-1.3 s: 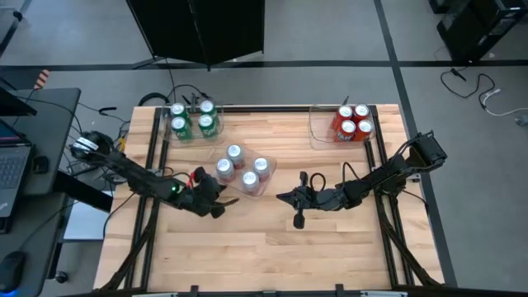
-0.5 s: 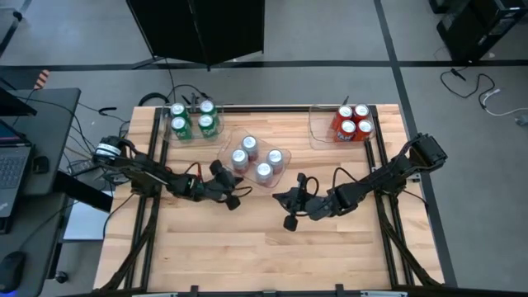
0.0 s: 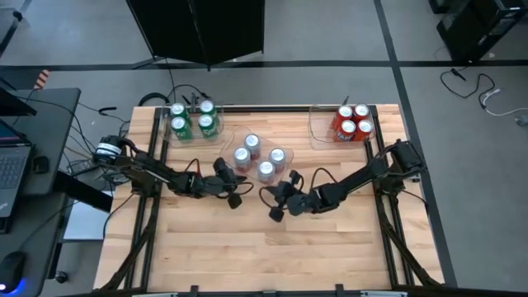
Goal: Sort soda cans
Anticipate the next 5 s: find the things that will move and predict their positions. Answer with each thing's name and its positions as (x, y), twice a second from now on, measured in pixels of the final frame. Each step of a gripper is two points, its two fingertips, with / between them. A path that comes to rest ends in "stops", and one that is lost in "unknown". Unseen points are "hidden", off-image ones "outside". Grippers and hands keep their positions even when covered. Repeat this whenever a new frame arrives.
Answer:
clear tray of silver cans: (257, 157) (257, 153) (258, 149) (258, 145) (258, 136) (262, 128) (264, 124) (265, 123) stops
robot's left gripper: (247, 177)/(247, 177) (244, 179)/(244, 179) (238, 178)/(238, 178) (238, 171)/(238, 171) (236, 155)/(236, 155) (239, 145)/(239, 145) (248, 141)/(248, 141) (245, 152)/(245, 152) (198, 159)/(198, 159) (175, 156)/(175, 156) (176, 144)/(176, 144)
robot's right gripper: (267, 189)/(267, 189) (273, 174)/(273, 174) (264, 179)/(264, 179) (270, 169)/(270, 169) (274, 156)/(274, 156) (277, 153)/(277, 153) (286, 145)/(286, 145) (293, 138)/(293, 138) (287, 143)/(287, 143) (284, 147)/(284, 147) (283, 150)/(283, 150)

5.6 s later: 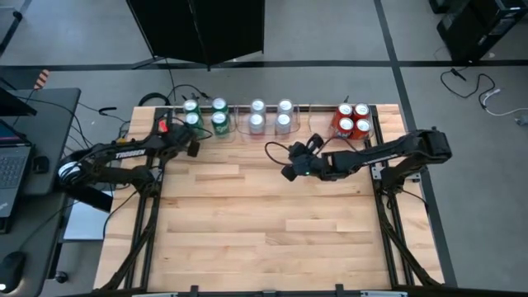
robot's left gripper: (179, 138)/(179, 138) (180, 137)/(180, 137) (194, 137)/(194, 137) (211, 158)/(211, 158) (218, 163)/(218, 163) (218, 165)/(218, 165) (212, 166)/(212, 166) (207, 164)/(207, 164) (206, 162)/(206, 162) stops
robot's right gripper: (288, 148)/(288, 148) (305, 148)/(305, 148) (319, 149)/(319, 149) (315, 149)/(315, 149) (308, 171)/(308, 171) (318, 172)/(318, 172) (328, 165)/(328, 165) (332, 160)/(332, 160) (330, 156)/(330, 156) (333, 143)/(334, 143) (334, 143)/(334, 143)

